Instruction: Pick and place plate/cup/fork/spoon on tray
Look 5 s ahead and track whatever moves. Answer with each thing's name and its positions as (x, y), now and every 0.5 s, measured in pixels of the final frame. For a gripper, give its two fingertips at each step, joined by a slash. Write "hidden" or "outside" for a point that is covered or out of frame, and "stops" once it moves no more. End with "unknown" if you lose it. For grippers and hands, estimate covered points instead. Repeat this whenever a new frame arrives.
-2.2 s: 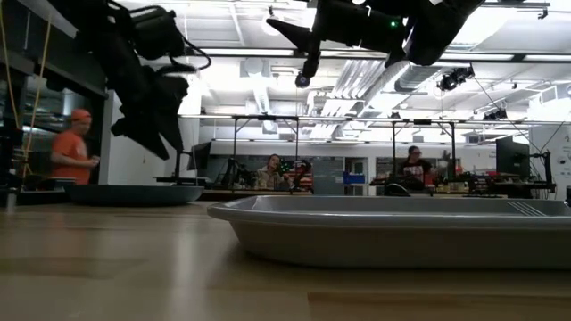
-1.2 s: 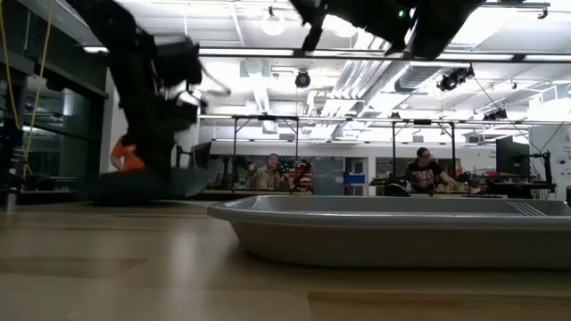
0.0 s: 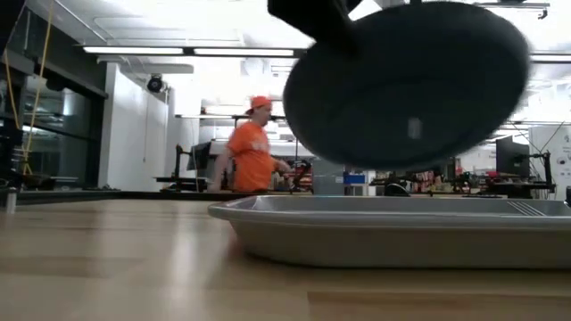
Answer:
dark blue plate: (406, 86) (448, 138) (474, 183) (476, 202) stops
robot's left gripper: (358, 48)/(358, 48) (393, 155)/(393, 155) (413, 177)/(407, 179) (335, 136)/(315, 130) (285, 24)/(284, 3) outside outside outside outside outside (133, 36)/outside
robot's right gripper: outside outside outside outside/(355, 1) outside/(439, 6) outside outside (431, 118)/(431, 118) (337, 27)/(337, 27) outside outside

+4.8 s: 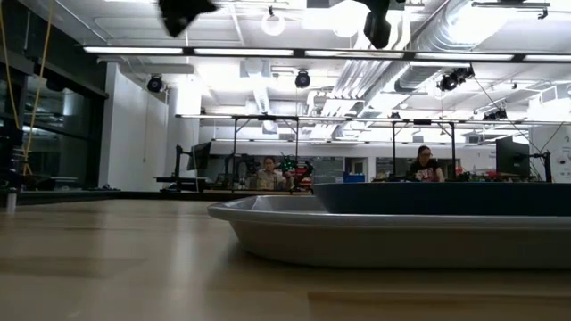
amber textured cup: hidden hidden hidden hidden hidden (212, 67) (300, 132) (292, 156) (298, 162) (304, 163) (304, 163)
robot's left gripper: outside outside outside outside outside (232, 57)/(232, 57) (306, 129)/(306, 129) (297, 145)/(297, 145) (303, 151)/(303, 151) (306, 150)/(306, 150) (308, 147)/(310, 145)
robot's right gripper: outside outside (329, 1)/(329, 1) (329, 2)/(329, 2) (328, 4)/(328, 4) outside outside outside stops

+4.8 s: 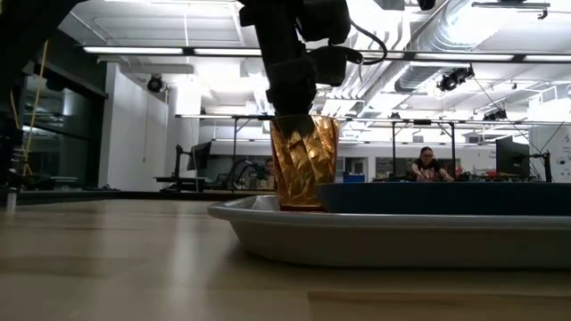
robot's left gripper: (306, 150)/(307, 149) (324, 123)/(329, 118) (324, 81)/(331, 71) outside outside outside outside (130, 5)/(129, 4) (131, 36)/(131, 36) (128, 42)/(128, 42) (128, 42)/(128, 42)

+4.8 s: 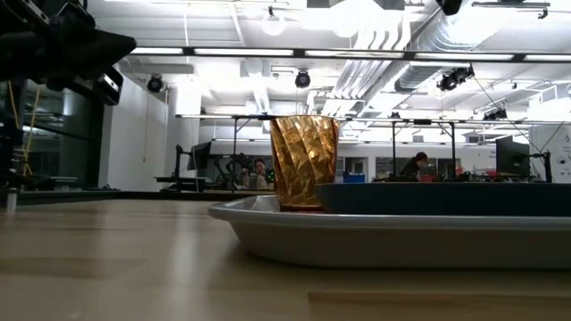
robot's right gripper: outside outside outside (456, 40)/(456, 40) (447, 83)/(447, 83) stops

